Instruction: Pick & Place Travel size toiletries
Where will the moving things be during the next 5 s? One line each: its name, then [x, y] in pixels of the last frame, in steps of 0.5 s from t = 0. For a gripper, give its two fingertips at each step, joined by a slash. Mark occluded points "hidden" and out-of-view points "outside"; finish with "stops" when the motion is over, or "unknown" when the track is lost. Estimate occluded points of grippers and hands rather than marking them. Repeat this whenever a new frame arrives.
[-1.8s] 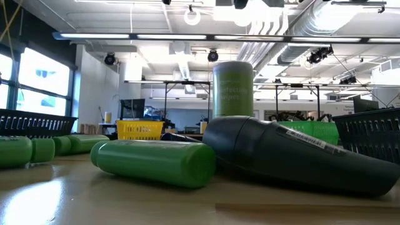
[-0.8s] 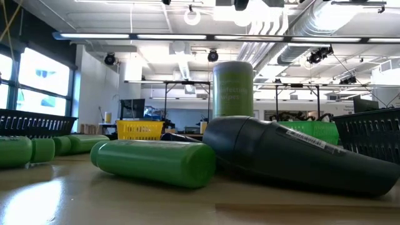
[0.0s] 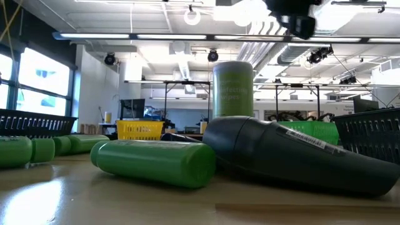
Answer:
dark toiletry with blue cap: hidden hidden hidden [392, 80] [394, 104] stops
robot's left gripper: outside outside outside outside outside outside outside [197, 1]/outside [191, 12]/outside [189, 9]/outside [160, 30]/[166, 15]
robot's right gripper: [267, 11]/[268, 14] [350, 15]/[350, 19] outside outside outside [324, 52]/[324, 58] [274, 46]/[275, 51] [241, 19]/[241, 24] [233, 2]/[233, 6] outside outside

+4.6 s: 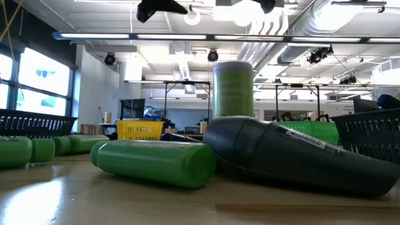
robot's left gripper: [186, 12]/outside [150, 35]/[157, 20] [134, 38]/[145, 21] [105, 31]/[115, 17] outside [53, 5]/[53, 4] [6, 44]/[17, 32] outside/[18, 37] outside outside outside
robot's right gripper: outside outside outside [236, 1]/[237, 5] stops

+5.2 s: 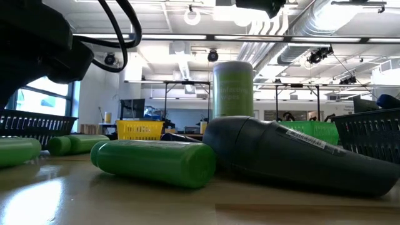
green travel bottle: [5, 152] [6, 152] [11, 153] [20, 142] [48, 98] [93, 55] [152, 52] [194, 52] [219, 33] hidden hidden
robot's left gripper: outside outside outside outside [33, 112]/[55, 103] [92, 61]/[110, 42] [153, 60]/[168, 47] [190, 68]/[201, 59] [217, 48]/[224, 38] outside outside
robot's right gripper: [236, 2]/[236, 4] [236, 2]/[236, 4] [236, 2]/[236, 4] [236, 2]/[236, 4] [236, 1]/[236, 4] [236, 1]/[236, 4] [237, 2]/[237, 5] [246, 15]/[245, 19] [256, 1]/[256, 6] outside/[256, 1] outside

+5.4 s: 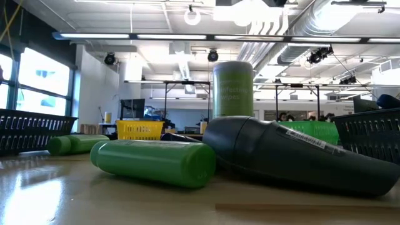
green travel bottle: hidden hidden hidden hidden hidden hidden hidden [252, 7] [278, 47] [287, 82] [292, 104]
robot's right gripper: outside outside outside outside outside outside outside outside [272, 51]/[273, 56] [279, 84]/[280, 85] [288, 110]/[287, 109]

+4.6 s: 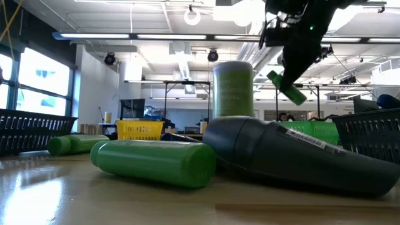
green travel bottle: [288, 88] [293, 108] [289, 126] stops
robot's left gripper: outside outside outside outside outside [183, 10]/outside [188, 31]/[207, 11] [179, 74]/[203, 60] [184, 116]/[212, 107] [172, 135]/[199, 133] [174, 158]/[201, 161]
robot's right gripper: [281, 91]/[281, 92] [288, 112]/[287, 110] [288, 103]/[287, 102] [272, 49]/[272, 54] outside/[264, 1] outside outside outside outside/[275, 1] stops

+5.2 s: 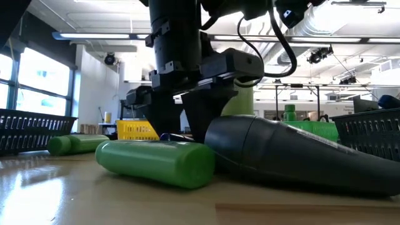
dark blue tube: [181, 141] [174, 140] [152, 131] [108, 111] [63, 91] [19, 94] [7, 107] [5, 110] [5, 110] hidden hidden
robot's left gripper: [174, 158]/[199, 161] [176, 159]/[189, 161] [151, 128]/[162, 129] [117, 79]/[123, 79] [67, 64]/[71, 65] outside/[5, 101] outside outside outside outside outside/[10, 102]
robot's right gripper: [279, 1]/[276, 4] [279, 1]/[276, 4] outside/[275, 4] [273, 4]/[270, 7] [269, 2]/[267, 5] [264, 4]/[262, 7] [261, 2]/[260, 4] stops

